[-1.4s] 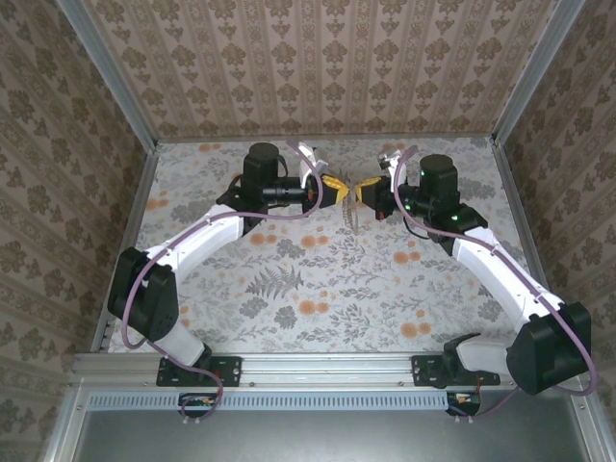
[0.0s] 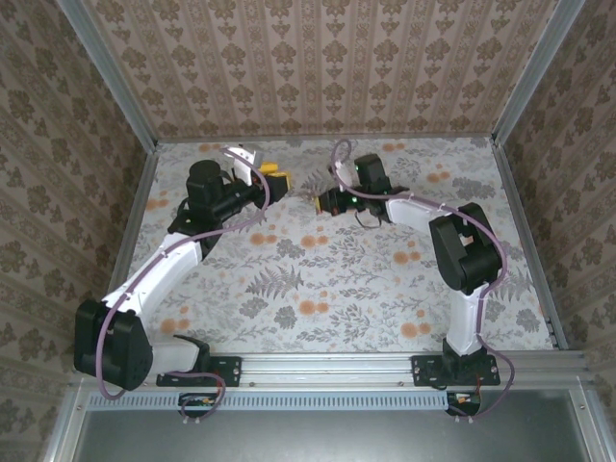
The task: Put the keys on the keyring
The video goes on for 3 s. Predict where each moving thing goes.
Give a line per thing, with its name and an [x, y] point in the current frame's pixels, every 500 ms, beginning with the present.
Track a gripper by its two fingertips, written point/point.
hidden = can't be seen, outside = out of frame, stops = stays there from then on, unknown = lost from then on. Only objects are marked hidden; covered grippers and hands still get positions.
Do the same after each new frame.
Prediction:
metal keyring holder plate: [310, 194] [309, 223] stops
key with red tag: [319, 209] [326, 247] [323, 258] stops
robot's left gripper: [277, 167]/[289, 174] [278, 168]/[290, 175] [278, 171]/[296, 181] [224, 189]/[259, 197] [181, 226]/[214, 224] [188, 215]/[221, 215] [188, 216]/[221, 216]
robot's right gripper: [317, 201]/[317, 201] [324, 240]/[324, 240] [323, 256]/[342, 253] [399, 194]/[433, 200] [438, 203]/[473, 214] [418, 213]/[451, 216] [414, 212]/[448, 213]

